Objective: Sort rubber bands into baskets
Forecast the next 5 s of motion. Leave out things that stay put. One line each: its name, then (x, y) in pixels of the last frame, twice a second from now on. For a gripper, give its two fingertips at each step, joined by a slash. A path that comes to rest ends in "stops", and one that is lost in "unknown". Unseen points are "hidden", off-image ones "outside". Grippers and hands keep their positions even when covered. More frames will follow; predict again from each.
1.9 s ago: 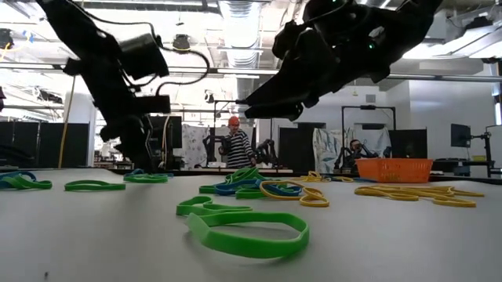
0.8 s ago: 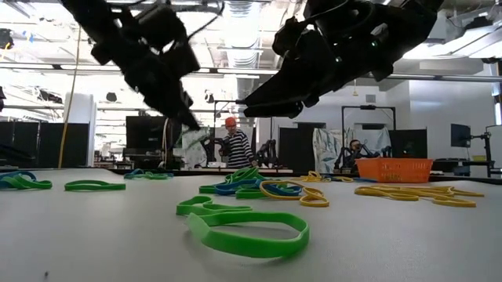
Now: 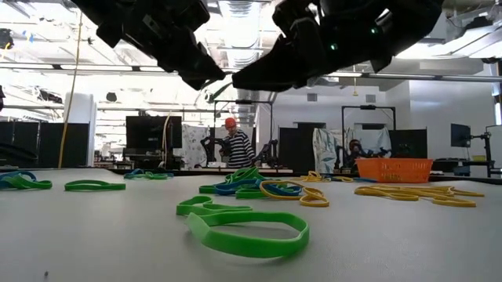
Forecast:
green rubber band: (216, 89) (212, 89) (217, 94) (247, 118) (297, 128) (348, 138) (386, 152) (398, 166) hidden hidden hidden
green rubber band: (95, 186) (95, 186) (95, 186) (95, 186) (95, 186) (95, 186) (95, 186) (95, 186) (95, 186) (103, 179) (145, 147)
robot's left gripper: (223, 75)/(223, 75) (223, 72)/(223, 72) (225, 78)/(225, 78) (228, 92)/(225, 89) (212, 113)/(207, 110) (193, 137)/(188, 135) (192, 138)/(187, 136) (187, 140)/(181, 138) (150, 159)/(142, 155) (101, 182)/(91, 183) (97, 188)/(97, 188)
robot's right gripper: (233, 78)/(234, 85) (230, 77)/(231, 79) (232, 81)/(232, 81) (247, 102)/(247, 102) (304, 112)/(304, 112) (361, 131)/(361, 131) (390, 140)/(391, 139) (395, 154)/(404, 147) (375, 147)/(386, 141) (355, 143)/(364, 138) (348, 141)/(357, 136)

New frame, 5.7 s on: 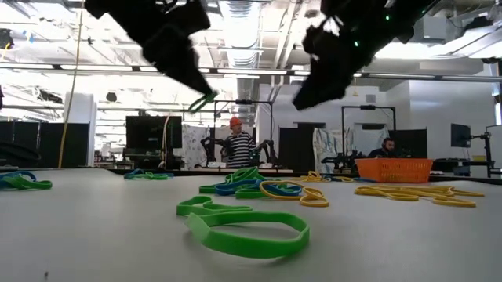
green rubber band: (203, 102) (228, 84) (237, 81) (240, 88) (275, 107) (341, 132) (375, 144) hidden hidden hidden hidden
robot's left gripper: (216, 95)/(216, 95) (241, 73)/(241, 73) (248, 76)/(248, 76) (246, 78)/(246, 78) (239, 88)/(240, 88) (232, 99)/(229, 96) (230, 100)/(226, 97) (229, 99)/(224, 95) (229, 99)/(225, 95) (230, 99)/(226, 97) (225, 105)/(221, 103)
robot's right gripper: (292, 103)/(296, 109) (256, 60)/(258, 73) (235, 66)/(239, 81) (239, 79)/(239, 80) (275, 98)/(275, 98) (339, 123)/(339, 123) (378, 145)/(378, 145) (393, 163)/(395, 163) (389, 164)/(400, 160) (382, 156)/(394, 153) (347, 116)/(356, 118)

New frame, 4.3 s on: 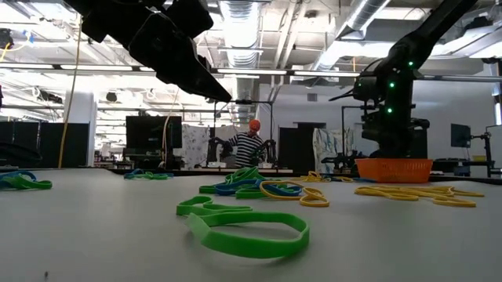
green rubber band: (28, 183) (28, 183) (28, 183) (28, 183) (28, 183) (28, 183) (28, 183) (28, 182) (32, 181) (88, 146) (177, 87)
robot's left gripper: (230, 99)/(225, 96) (230, 100)/(226, 97) (206, 126)/(201, 124) (166, 153)/(160, 152) (101, 171)/(91, 168) (55, 173)/(40, 171) (32, 170)/(17, 173) (38, 179)/(25, 182) (36, 189)/(28, 191) (88, 168)/(88, 168) (202, 87)/(202, 87)
robot's right gripper: (388, 164)/(400, 160) (363, 129)/(374, 128) (335, 110)/(338, 113) (337, 102)/(332, 108) (326, 99)/(316, 106) (317, 98)/(308, 103) (313, 96)/(305, 101) (314, 97)/(306, 102) (314, 98)/(306, 103) (314, 97)/(306, 102) (308, 86)/(300, 93)

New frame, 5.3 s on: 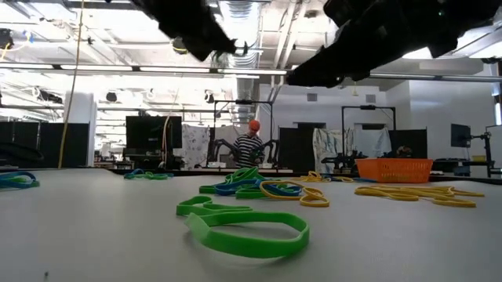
green rubber band: (231, 52) (248, 33) (259, 56) (261, 60) (261, 65) (281, 101) (314, 120) (349, 133) (384, 146) (393, 154) (396, 157)
robot's left gripper: (235, 47)/(235, 47) (252, 15)/(252, 15) (266, 53)/(266, 53) (265, 54)/(265, 54) (265, 61)/(265, 61) (264, 80)/(261, 77) (251, 104)/(247, 104) (248, 115)/(245, 114) (244, 120)/(241, 118) stops
robot's right gripper: (294, 74)/(287, 82) (268, 43)/(264, 54) (271, 40)/(265, 51) (271, 48)/(267, 55) (270, 57)/(270, 57) (276, 92)/(276, 92) (317, 105)/(317, 105) (371, 125)/(372, 125) (383, 140)/(384, 140) (389, 148)/(390, 148) (386, 150)/(394, 147)

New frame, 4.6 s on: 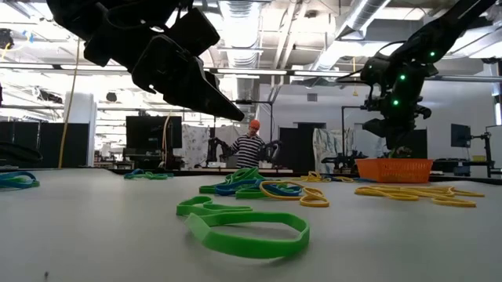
green rubber band: (213, 208) (213, 208) (213, 208) (213, 208) (213, 208) (213, 208) (213, 208) (213, 203) (215, 193) (230, 171) (283, 118)
robot's left gripper: (243, 118)/(238, 116) (243, 118)/(238, 116) (243, 118)/(238, 116) (240, 122)/(234, 119) (229, 123)/(216, 115) (214, 115)/(191, 104) (223, 173)/(196, 167) (216, 207)/(196, 207) (197, 210)/(197, 210) (248, 149)/(248, 149) (289, 99)/(289, 99)
robot's right gripper: (389, 149)/(391, 148) (384, 150)/(395, 146) (369, 139)/(380, 136) (329, 118)/(334, 121) (315, 87)/(312, 93) (320, 72)/(312, 80) (326, 59)/(315, 70) (325, 57)/(314, 68) (325, 56)/(314, 67) (331, 50)/(317, 62) (309, 73)/(298, 83)

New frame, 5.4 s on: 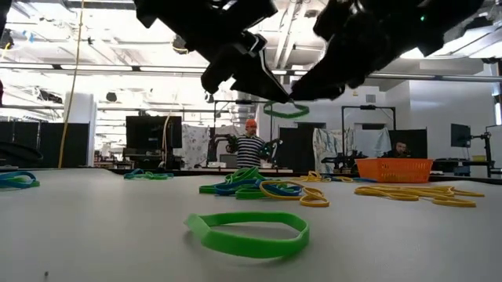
green rubber band: (286, 109) (285, 114) (283, 119) (291, 126) (305, 136) (358, 144) (391, 153) (396, 162) hidden hidden hidden
robot's left gripper: (287, 99)/(287, 99) (285, 100)/(285, 100) (280, 104)/(280, 104) (281, 102)/(281, 105) (270, 102)/(272, 109) (270, 124)/(271, 129) (268, 119)/(265, 125) (267, 119)/(264, 125) (266, 121)/(262, 127) stops
robot's right gripper: (293, 91)/(290, 101) (286, 113)/(285, 120) (286, 118)/(286, 118) (286, 121)/(286, 121) (306, 132)/(306, 132) (356, 128)/(356, 128) (389, 146)/(390, 146) (401, 157)/(401, 156) (399, 163)/(406, 156) (371, 136)/(384, 132) (336, 122)/(342, 124)

